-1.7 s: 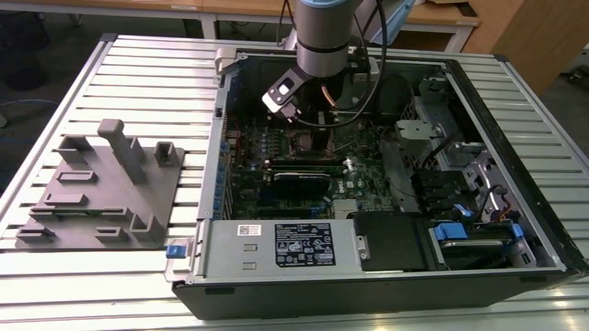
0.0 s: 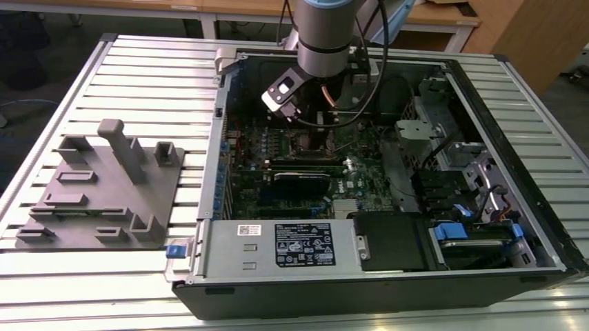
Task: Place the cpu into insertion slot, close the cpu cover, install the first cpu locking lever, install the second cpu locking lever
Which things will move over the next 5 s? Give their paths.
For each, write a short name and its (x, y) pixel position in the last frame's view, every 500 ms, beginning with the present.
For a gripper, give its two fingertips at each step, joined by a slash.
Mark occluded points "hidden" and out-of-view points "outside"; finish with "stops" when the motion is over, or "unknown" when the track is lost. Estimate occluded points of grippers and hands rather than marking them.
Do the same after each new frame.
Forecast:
gripper: (314, 152)/(312, 133) (313, 149)/(312, 138) (312, 146)/(311, 141) stops

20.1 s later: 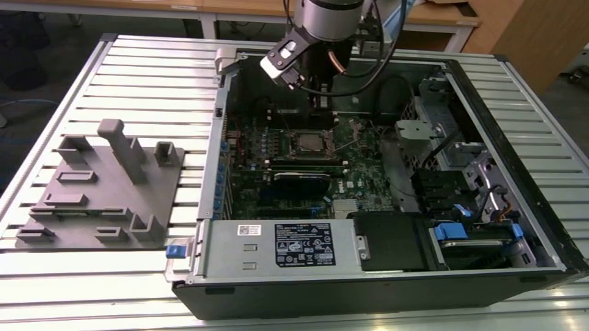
gripper: (313, 125)/(313, 125) (314, 123)/(314, 123) (314, 123)/(314, 123) (317, 123)/(317, 123) (321, 123)/(321, 123) (325, 123)/(325, 123) (325, 123)/(325, 123) (327, 123)/(327, 123) (331, 123)/(331, 123) (337, 123)/(337, 123) (343, 123)/(343, 123)

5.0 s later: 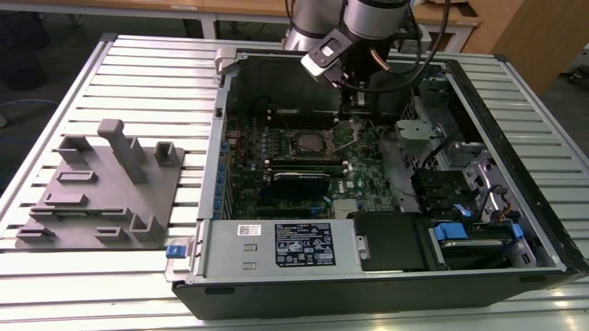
gripper: (343, 123)/(343, 123) (350, 123)/(350, 123) (358, 123)/(358, 123) (364, 124)/(364, 123) (368, 125)/(368, 125) (367, 128)/(367, 128) (366, 131)/(366, 131) (365, 134)/(365, 134) (364, 134)/(364, 134) (360, 134)/(360, 134) (356, 134)/(356, 134)

